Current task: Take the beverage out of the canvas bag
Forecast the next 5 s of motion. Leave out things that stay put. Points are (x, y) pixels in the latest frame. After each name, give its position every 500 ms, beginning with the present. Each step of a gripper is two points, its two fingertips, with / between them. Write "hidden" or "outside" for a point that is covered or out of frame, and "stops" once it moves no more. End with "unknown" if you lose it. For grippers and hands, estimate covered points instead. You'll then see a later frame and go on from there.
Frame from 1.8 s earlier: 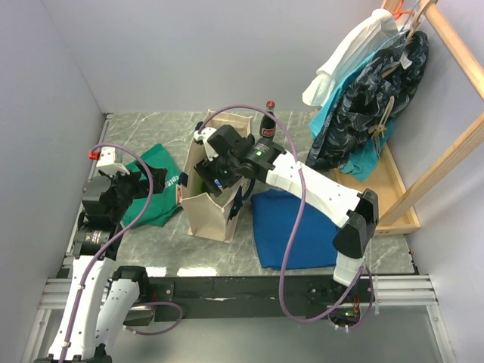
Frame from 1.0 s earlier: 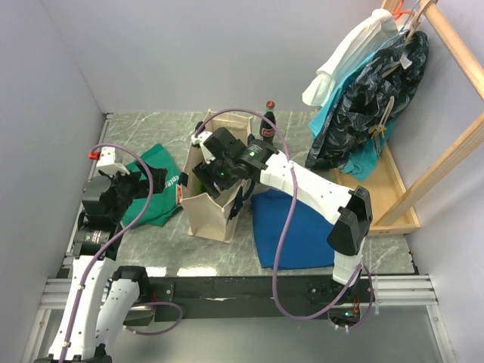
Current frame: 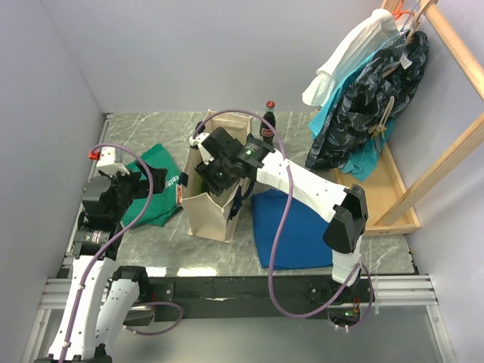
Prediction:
clear plastic water bottle: (219, 196) (219, 196) (219, 196) (217, 190) (217, 188) (220, 184) (221, 182) (224, 177) (227, 172) (231, 166) (238, 158)
robot's right gripper: (212, 192)/(223, 183) (216, 192)/(222, 186) (216, 191)/(222, 185) (210, 179)/(217, 173) (211, 177)/(218, 171) (215, 171)/(223, 164) (217, 167)/(225, 161) (221, 163)/(229, 157) (224, 159)/(233, 153) (232, 153)/(240, 146) (238, 145)/(247, 139)

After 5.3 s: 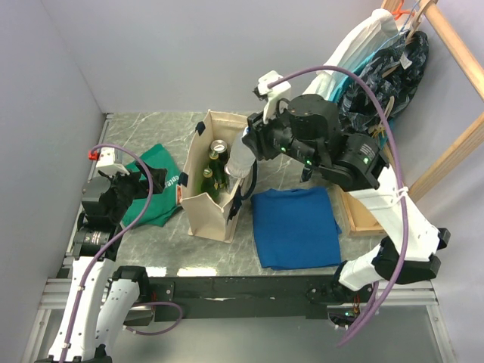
clear plastic water bottle: (242, 154) (265, 147) (282, 138) (286, 137) (288, 134) (289, 132) stops
robot's right gripper: (244, 138)/(254, 131) (261, 124)/(272, 118) (277, 116)/(288, 112) (287, 113)/(298, 111) (290, 111)/(299, 111) (289, 113)/(298, 113) (288, 110)/(297, 111) (288, 114)/(296, 115) (284, 112)/(292, 112) stops

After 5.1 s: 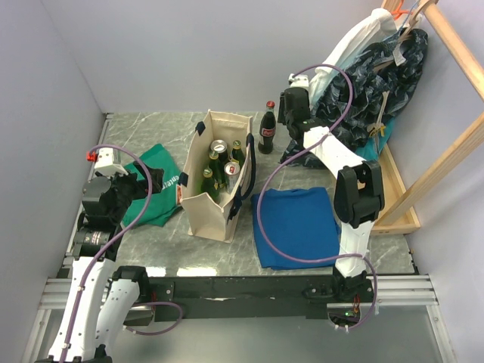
robot's right gripper: (284, 112)/(292, 113) (286, 108)/(295, 108) (285, 100)/(294, 100) (285, 101)/(293, 101) (284, 114)/(292, 114) (286, 115)/(295, 116) (287, 114)/(295, 115) (283, 109)/(299, 111) (282, 108)/(300, 111) (282, 95)/(304, 97) (228, 131)/(248, 122)

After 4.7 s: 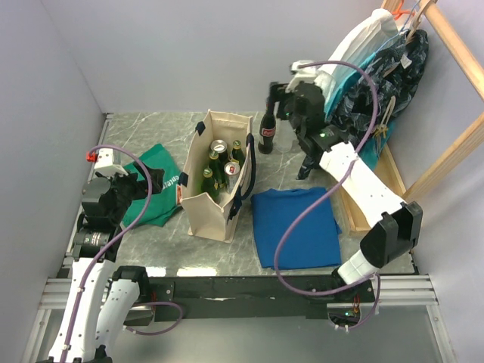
robot's left gripper: (137, 174)/(161, 169) (137, 174)/(162, 170) (136, 174)/(161, 169) (135, 175)/(160, 169) (135, 175)/(160, 169) (131, 181)/(157, 172) stops
robot's right gripper: (267, 100)/(290, 99) (223, 138)/(240, 129) (212, 175)/(226, 164) (220, 197)/(232, 186) (221, 196)/(236, 183) (200, 157)/(218, 145) (212, 173)/(229, 163) (209, 171)/(226, 160) (203, 203)/(217, 187) (201, 196)/(216, 180) (198, 177)/(214, 164)

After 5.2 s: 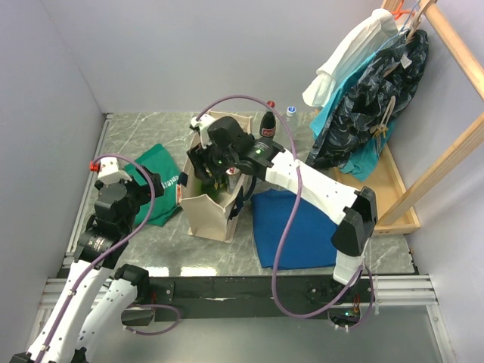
robot's right gripper: (196, 176)/(211, 164) (195, 180)/(210, 168) (195, 176)/(210, 164) (195, 176)/(210, 164) (194, 177)/(210, 164) (197, 182)/(212, 168) (196, 181)/(212, 168) (196, 183)/(210, 171) (198, 183)/(210, 172) stops

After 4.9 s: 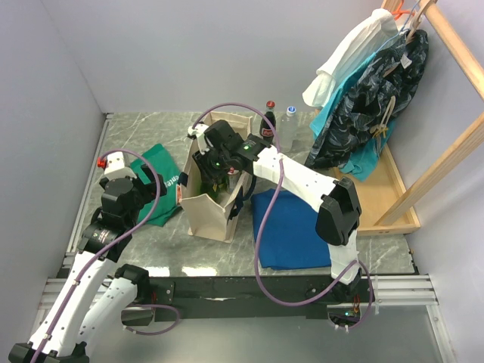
green glass bottle: (209, 188) (209, 187) (208, 184) (207, 179) (207, 175) (206, 170) (209, 169) (213, 168) (219, 163) (227, 155) (240, 145)
robot's right gripper: (203, 181)/(208, 176) (202, 180)/(208, 175) (201, 176)/(207, 172) (201, 169)/(208, 164) (202, 167)/(208, 163) (200, 160)/(206, 155) (204, 156)/(211, 151) (206, 153)/(213, 147) (209, 150)/(216, 144) (219, 139)/(226, 133) (232, 127)/(241, 121)

